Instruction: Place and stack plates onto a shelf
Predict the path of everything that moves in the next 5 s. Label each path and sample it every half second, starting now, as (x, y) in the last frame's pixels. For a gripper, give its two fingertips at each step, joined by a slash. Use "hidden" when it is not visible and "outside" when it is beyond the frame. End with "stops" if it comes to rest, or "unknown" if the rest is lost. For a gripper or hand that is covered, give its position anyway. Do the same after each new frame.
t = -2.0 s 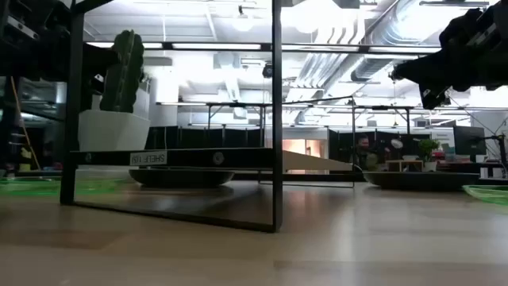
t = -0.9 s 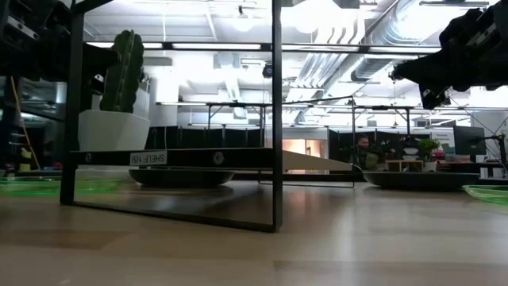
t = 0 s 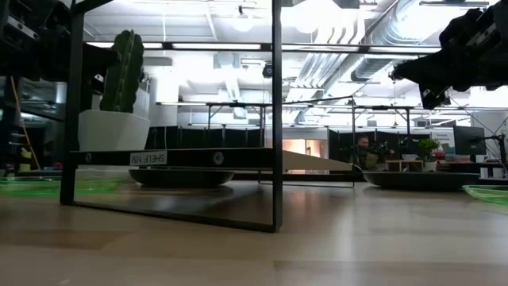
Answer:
robot's right gripper: (397, 73)/(397, 73) (397, 73)/(397, 73) (397, 73)/(397, 73) (397, 73)/(397, 73) (397, 73)/(397, 73) (397, 73)/(397, 73) (397, 73)/(397, 73) (397, 73)/(397, 73) (397, 73)/(397, 73) (396, 39)/(395, 39) (406, 133)/(409, 140)

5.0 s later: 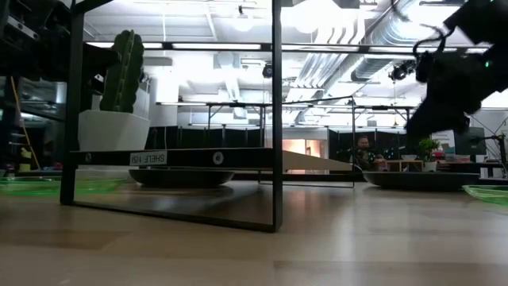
black plate: (421, 180) (421, 180) (421, 180) (424, 180) (430, 136) (356, 59) (286, 85) (280, 134) (286, 151) (294, 151) (297, 151)
robot's right gripper: (406, 133)/(409, 140) (406, 162)/(410, 165) (408, 177)/(412, 177) (414, 185)/(415, 185) (399, 121)/(399, 121) (339, 35)/(339, 35) (277, 62)/(277, 62) (291, 144)/(291, 144) (294, 154)/(294, 154) (306, 143)/(302, 139) (366, 89)/(360, 102)

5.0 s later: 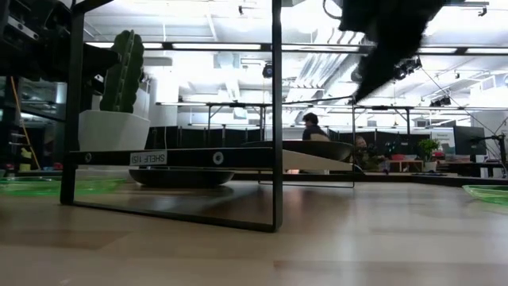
translucent green plate: (498, 195) (498, 195) (498, 195) (495, 192) (485, 183) (476, 186) (466, 189) (458, 191) (459, 191) (460, 191) (465, 191)
robot's right gripper: (366, 89)/(360, 102) (471, 177)/(488, 184) (462, 193)/(486, 198) (451, 190)/(471, 191) (445, 193)/(452, 194) (433, 180)/(433, 180) (409, 122)/(409, 122) (414, 145)/(417, 146) (401, 171)/(408, 169) (395, 190)/(401, 180) (407, 181)/(420, 173)

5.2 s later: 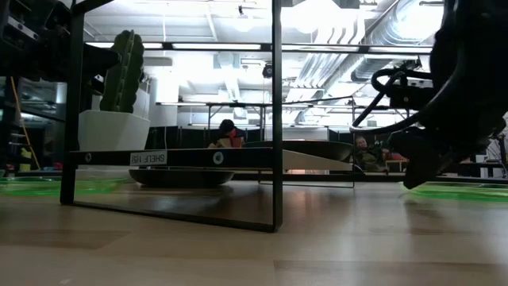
translucent green plate: (468, 191) (468, 191) (468, 191) (468, 191) (457, 188) (452, 187) (454, 190) (454, 190) (441, 191) (429, 192) (436, 192)
robot's right gripper: (406, 181)/(420, 174) (404, 189)/(420, 182) (403, 191)/(420, 186) (400, 192)/(418, 188) (408, 192)/(410, 191) (413, 164)/(413, 164) (426, 126)/(426, 126) (453, 159)/(455, 159) (432, 181)/(432, 181) (401, 191)/(401, 191) (441, 179)/(441, 179)

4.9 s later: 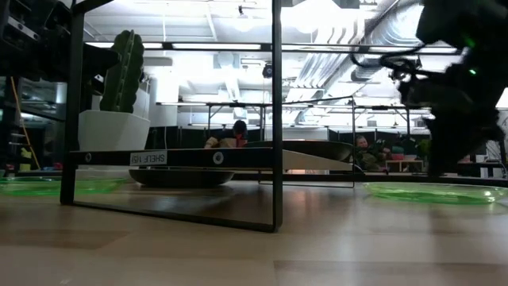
translucent green plate: (436, 192) (436, 192) (425, 191) (415, 190) (430, 169) (416, 150) (348, 143) (281, 135) (241, 133) (237, 139) (232, 144)
robot's right gripper: (431, 175)/(431, 175) (430, 163)/(442, 165) (426, 183)/(441, 189) (434, 194)/(436, 195) (438, 163)/(438, 163) (417, 75)/(417, 75) (354, 94)/(354, 94) (289, 108)/(289, 108) (280, 125)/(280, 125) (276, 116)/(280, 123) (293, 75)/(295, 93)

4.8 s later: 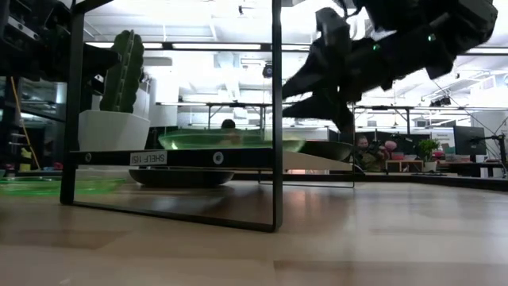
robot's right gripper: (275, 97)/(280, 112) (402, 91)/(396, 115) outside outside outside outside outside outside outside outside (483, 205)/(483, 205)

